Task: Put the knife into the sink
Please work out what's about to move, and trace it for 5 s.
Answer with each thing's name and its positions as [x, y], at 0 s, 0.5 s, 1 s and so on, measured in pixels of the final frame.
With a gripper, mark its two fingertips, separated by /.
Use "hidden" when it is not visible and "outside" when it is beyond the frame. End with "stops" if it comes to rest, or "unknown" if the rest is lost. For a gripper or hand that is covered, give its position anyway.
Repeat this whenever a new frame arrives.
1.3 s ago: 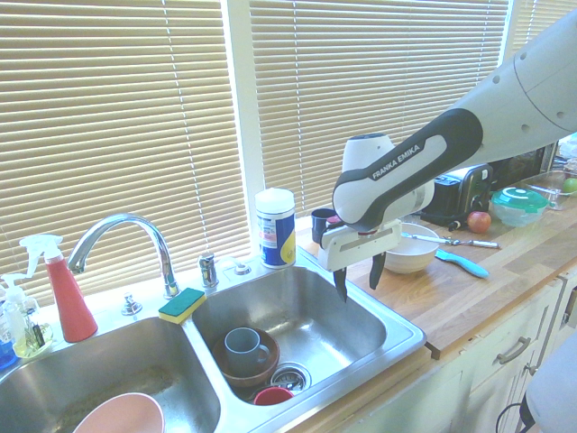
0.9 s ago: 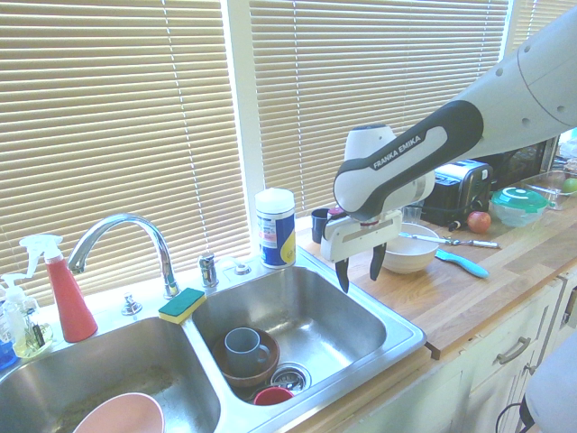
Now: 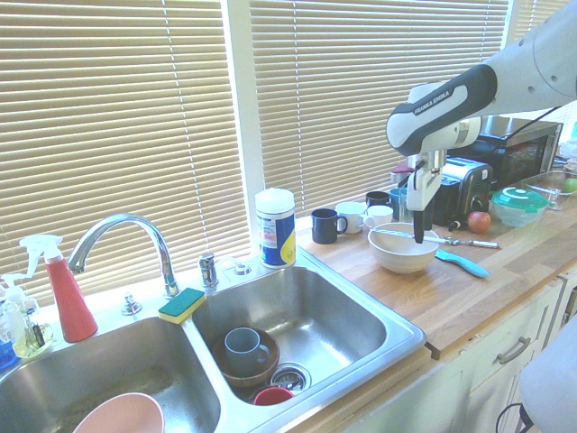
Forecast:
silver table knife: [410, 235] [410, 235] [410, 235] [410, 235] [409, 235] [400, 225] [376, 218] [340, 258] [303, 298] [288, 329] [294, 353]
robot gripper: [419, 244]/[427, 231] [416, 244]/[425, 232] [414, 245]/[424, 235] [417, 246]/[424, 238] [419, 245]/[423, 240] [408, 234]/[412, 231] [381, 229]/[386, 226] [343, 270]/[349, 267] [304, 310]/[312, 307] [288, 341]/[296, 338] [294, 365]/[301, 361]

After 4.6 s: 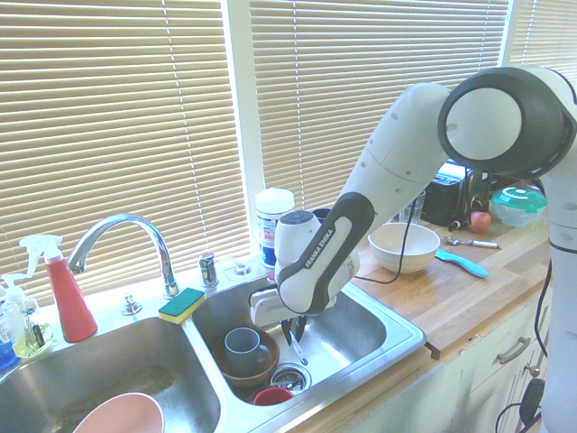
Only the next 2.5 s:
silver table knife: [289, 333] [295, 356] [295, 359] stops
robot gripper: [290, 345]/[298, 342] [295, 368]/[302, 365] [297, 373]/[304, 369] [294, 354]/[310, 348] [291, 336]/[315, 328] [288, 321]/[320, 311]

